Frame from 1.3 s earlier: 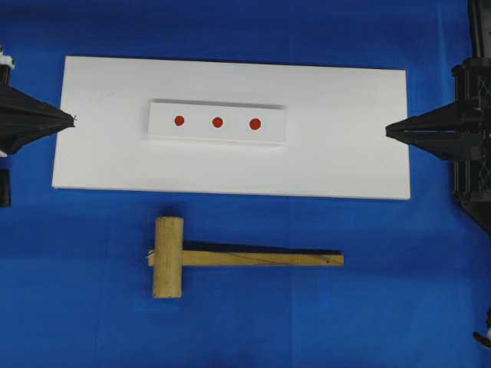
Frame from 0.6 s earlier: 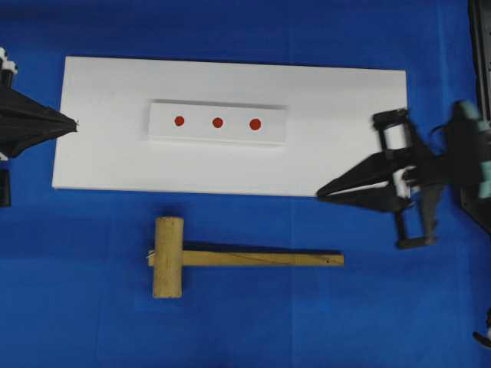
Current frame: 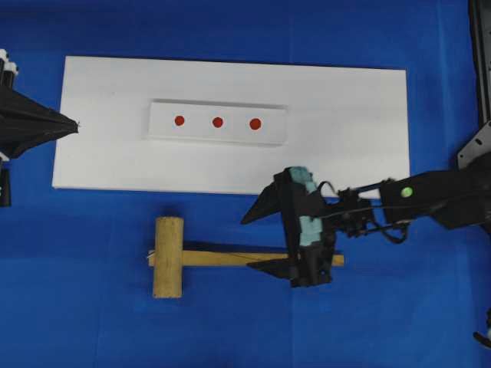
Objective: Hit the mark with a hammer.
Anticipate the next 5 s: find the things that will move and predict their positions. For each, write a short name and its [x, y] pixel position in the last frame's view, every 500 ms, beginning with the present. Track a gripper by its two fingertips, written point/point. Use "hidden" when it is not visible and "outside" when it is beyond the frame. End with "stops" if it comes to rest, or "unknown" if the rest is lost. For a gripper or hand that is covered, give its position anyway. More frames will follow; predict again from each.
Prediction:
wooden mallet: [245, 258] [246, 259] [247, 261] [247, 256] [249, 226] [250, 175] [250, 128] [229, 114] stops
robot's left gripper: [75, 121]/[74, 125] [77, 124]/[76, 128] [78, 126]/[77, 130] [75, 125]/[74, 129] [74, 124]/[74, 128] [75, 125]/[74, 129] [75, 125]/[75, 129] [75, 125]/[74, 129] [75, 125]/[75, 129] [77, 107]/[75, 120] [84, 83]/[78, 144]
robot's right gripper: [247, 270]/[245, 219] [219, 282]/[223, 235] [221, 268]/[222, 259] [215, 268]/[216, 260] [216, 246]/[216, 236] [208, 173]/[209, 164] [209, 133]/[210, 124] [195, 114]/[195, 104] [192, 107]/[191, 98] stops

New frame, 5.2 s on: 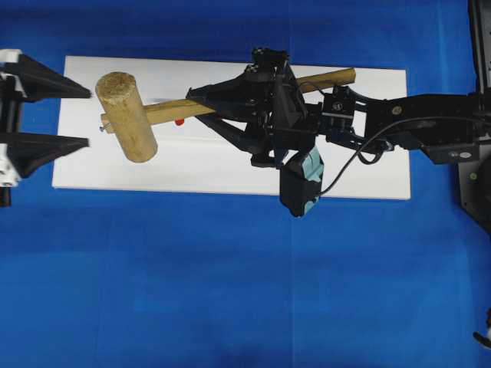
wooden mallet: [226, 113] [226, 113] [226, 113] [226, 113] [226, 114] [226, 116] [220, 119] [219, 120] [219, 120] [230, 121] [251, 122]
robot's left gripper: [94, 86]/[89, 145] [149, 86]/[148, 143] [169, 87]/[171, 133] [170, 98]/[172, 124] [170, 98]/[172, 125] [170, 107]/[170, 138] [161, 110]/[160, 143] [160, 110]/[160, 142] [160, 108]/[160, 143] [154, 88]/[155, 149] [95, 92]/[94, 153]
robot's right gripper: [193, 107]/[192, 98] [193, 107]/[192, 98] [193, 108]/[193, 99] [194, 106]/[194, 96] [198, 125]/[194, 68] [211, 139]/[212, 70] [226, 142]/[231, 77] [229, 119]/[229, 114] [229, 119]/[230, 114] [236, 124]/[237, 119] [263, 128]/[263, 123]

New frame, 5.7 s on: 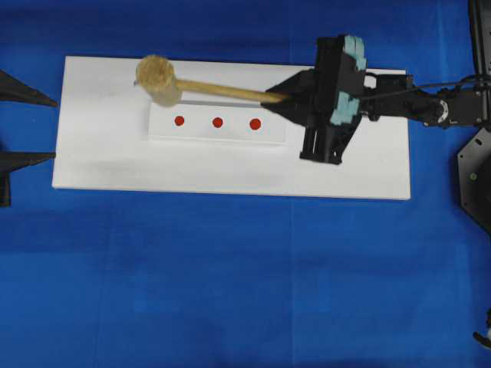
wooden mallet: [263, 89] [274, 93] [285, 97] [295, 100] [304, 108] [318, 112] [333, 115] [348, 118] [341, 115] [335, 114] [307, 119]
robot's right gripper: [264, 101]/[265, 97] [262, 114]/[263, 110] [269, 130]/[270, 126] [292, 113]/[294, 108] [302, 114]/[303, 110] [308, 134]/[309, 130] [345, 117]/[347, 112] [346, 130]/[348, 126] [345, 135]/[347, 131] [349, 122]/[350, 118] [305, 132]/[306, 128]

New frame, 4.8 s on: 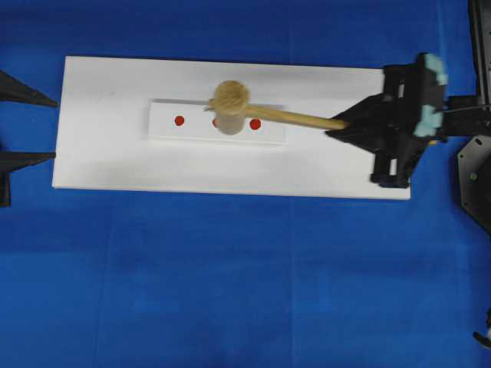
wooden mallet: [329, 115] [267, 126] [262, 129] [262, 129] [262, 129] [262, 127] [262, 127] [248, 130] [246, 134] [244, 138] [243, 150]
robot's left gripper: [59, 100]/[56, 159] [59, 100]/[56, 160] [80, 94]/[80, 153] [143, 94]/[145, 155] [188, 94]/[191, 153] [191, 108]/[192, 138] [191, 108]/[192, 138] [189, 110]/[191, 140] [182, 114]/[188, 135] [176, 130]/[186, 132] [178, 141]/[187, 143]
robot's right gripper: [328, 132]/[329, 127] [266, 136]/[266, 131] [262, 137]/[262, 133] [262, 137]/[262, 133] [262, 137]/[262, 133] [262, 137]/[263, 132] [261, 140]/[263, 129] [255, 156]/[266, 101] [254, 155]/[263, 98] [254, 158]/[262, 100] [248, 163]/[253, 105]

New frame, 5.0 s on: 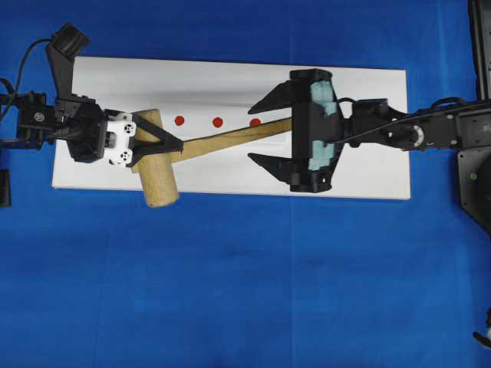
wooden mallet: [242, 151] [244, 158] [242, 161] [242, 161] [248, 160] [278, 148] [283, 156] [272, 204] [260, 244] [250, 253] [245, 255]
robot's left gripper: [178, 141]/[187, 143] [180, 146]/[189, 148] [176, 143]/[184, 147] [170, 142]/[185, 149] [160, 141]/[178, 149] [117, 144]/[133, 152] [104, 136]/[118, 153] [111, 98]/[116, 147] [108, 90]/[111, 143] [104, 89]/[107, 143] [103, 88]/[107, 142]
robot's right gripper: [248, 163]/[253, 106] [248, 143]/[249, 133] [247, 147]/[248, 138] [247, 148]/[247, 139] [252, 149]/[252, 140] [280, 147]/[280, 139] [280, 150]/[281, 141] [271, 209]/[271, 200] [256, 251]/[257, 242] [246, 257]/[246, 249] [247, 261]/[248, 253]

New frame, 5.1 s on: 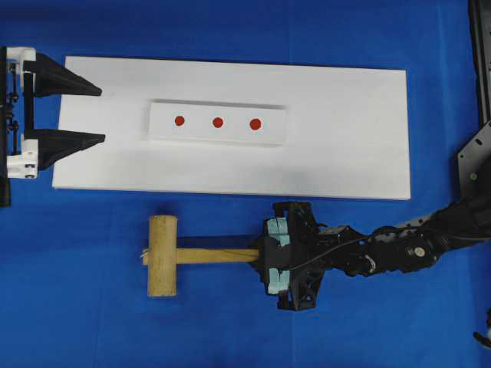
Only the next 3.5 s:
robot's left gripper: [103, 87]/[107, 141] [103, 88]/[107, 141] [102, 90]/[106, 143] [93, 85]/[96, 139] [86, 80]/[89, 138] [69, 81]/[71, 142] [58, 108]/[55, 163] [59, 112]/[55, 166]
robot's right gripper: [249, 263]/[250, 255] [250, 265]/[251, 252] [243, 282]/[247, 234] [247, 239]/[252, 186] [278, 147]/[290, 97] [347, 141]/[358, 90] [390, 159]/[397, 112] [394, 159]/[400, 112]

